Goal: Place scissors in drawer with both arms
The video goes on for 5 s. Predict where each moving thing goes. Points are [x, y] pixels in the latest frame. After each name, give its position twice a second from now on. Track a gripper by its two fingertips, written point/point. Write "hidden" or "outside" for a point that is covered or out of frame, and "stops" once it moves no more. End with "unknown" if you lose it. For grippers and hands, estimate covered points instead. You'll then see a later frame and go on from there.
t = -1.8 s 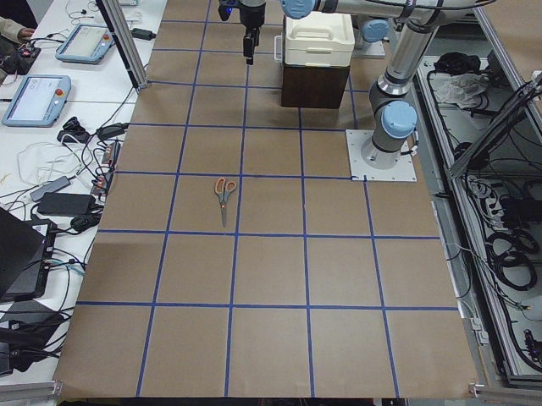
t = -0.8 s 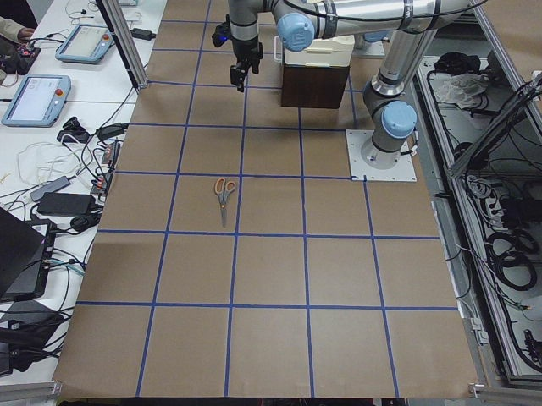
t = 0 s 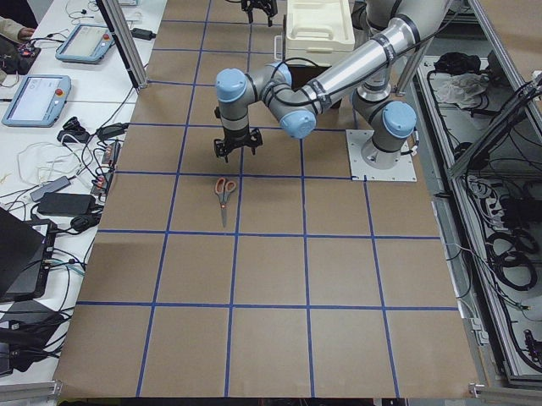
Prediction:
orange-handled scissors: [224, 198] [224, 198] [224, 198] [224, 198] [224, 198] [224, 198] [224, 197] [221, 192] [218, 187] [217, 180] [217, 168]
wooden drawer with white handle: [301, 56] [301, 56] [301, 56] [301, 56] [301, 56] [301, 56] [300, 56] [298, 56] [296, 56] [291, 56] [283, 56]
robot's left gripper: [228, 162]/[253, 155] [221, 190]/[246, 191] [220, 199]/[243, 201] [213, 200]/[237, 201] [213, 201]/[236, 200] [216, 202]/[233, 201] [220, 202]/[229, 202] [217, 198]/[226, 198] [214, 191]/[223, 192] [213, 186]/[222, 186] [214, 175]/[223, 175]
robot's right gripper: [271, 28]/[254, 25] [276, 33]/[257, 36] [273, 36]/[255, 44] [275, 40]/[259, 49] [279, 42]/[263, 52] [280, 44]/[264, 54] [281, 45]/[265, 56] [280, 48]/[266, 56] [277, 50]/[265, 56] [269, 50]/[257, 55] [260, 51]/[248, 56]

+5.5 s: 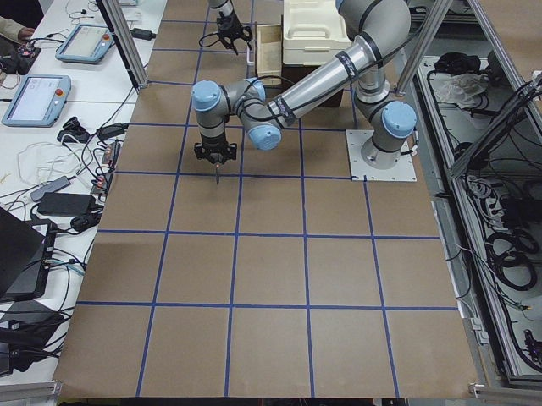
orange-handled scissors: [218, 156] [220, 145] [221, 132] [222, 118] [225, 103] [232, 76] [241, 63] [249, 54] [257, 45] [262, 48] [263, 54]
wooden drawer with white handle: [274, 56] [269, 56] [267, 56] stops
robot's left gripper: [215, 163]/[225, 163] [217, 155]/[227, 155] [218, 149]/[227, 149] [219, 131]/[228, 132] [221, 113]/[231, 113] [230, 84]/[240, 85] [242, 62]/[251, 62] [250, 51]/[259, 50] [256, 48]/[264, 47] [259, 52]/[267, 51] [258, 54]/[271, 52]
robot's right gripper: [252, 51]/[240, 55] [247, 51]/[234, 55] [242, 52]/[230, 55] [241, 48]/[226, 52] [239, 31]/[219, 33] [246, 2]/outside outside outside outside outside outside

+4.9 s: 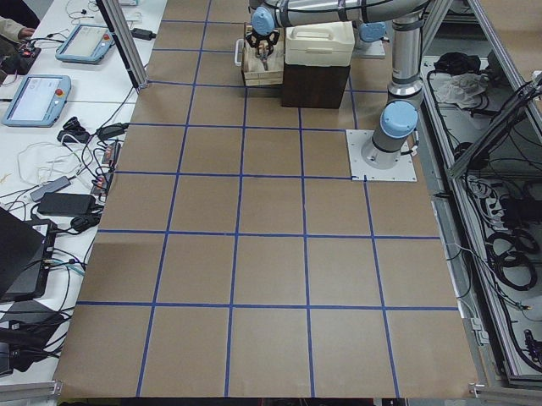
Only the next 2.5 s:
robot's left gripper: [261, 54]/[269, 53] [251, 48]/[268, 46] [236, 40]/[254, 37] [228, 50]/[246, 43] [236, 57]/[249, 43] [248, 61]/[254, 45]

